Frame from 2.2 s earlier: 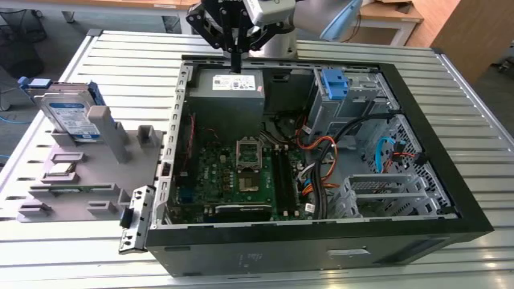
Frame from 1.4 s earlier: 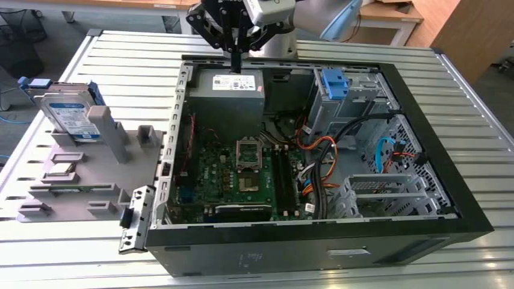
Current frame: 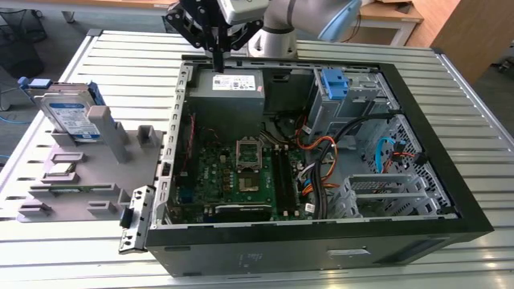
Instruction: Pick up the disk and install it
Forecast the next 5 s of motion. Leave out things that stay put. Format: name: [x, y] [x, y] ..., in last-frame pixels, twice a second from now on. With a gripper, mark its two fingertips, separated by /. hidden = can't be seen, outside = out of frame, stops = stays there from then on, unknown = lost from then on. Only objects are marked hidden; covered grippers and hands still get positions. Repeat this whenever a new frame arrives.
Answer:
gripper: [222, 71]/[222, 71] [220, 71]/[220, 71] [217, 71]/[217, 71] [215, 71]/[215, 71] [213, 71]/[213, 71] [209, 70]/[209, 70] [206, 70]/[205, 70] [205, 70]/[204, 70] [200, 70]/[200, 70] [195, 70]/[195, 70] [190, 69]/[190, 69]

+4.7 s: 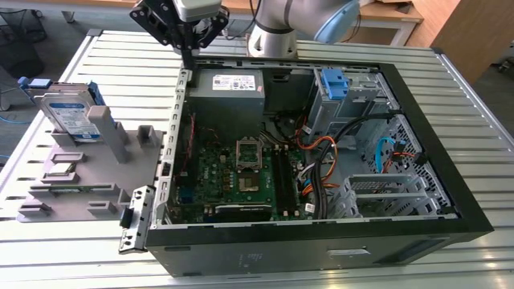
gripper: [193, 69]/[193, 69] [188, 69]/[188, 69] [188, 69]/[187, 69] [186, 69]/[186, 69] [181, 70]/[180, 70] [174, 70]/[173, 70] [166, 70]/[166, 70] [159, 71]/[159, 71] [152, 71]/[152, 71] [147, 71]/[146, 71] [142, 71]/[141, 71]

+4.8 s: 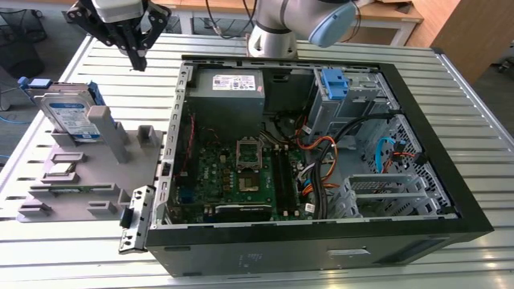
gripper: [144, 71]/[143, 71] [138, 71]/[138, 71] [133, 71]/[133, 71] [129, 71]/[129, 71] [125, 72]/[125, 72] [122, 72]/[121, 72] [117, 72]/[117, 72] [113, 73]/[112, 73] [108, 73]/[108, 73] [104, 73]/[103, 73] [99, 73]/[99, 73]

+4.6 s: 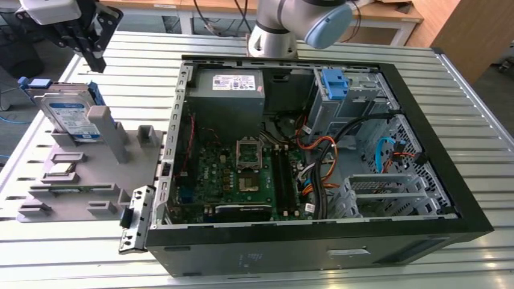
gripper: [103, 73]/[102, 73] [98, 73]/[98, 73] [94, 74]/[93, 74] [88, 74]/[87, 74] [82, 75]/[81, 75] [77, 76]/[76, 76] [73, 76]/[73, 76] [73, 76]/[72, 76] [71, 77]/[70, 77] [67, 77]/[67, 77] [65, 78]/[64, 78]

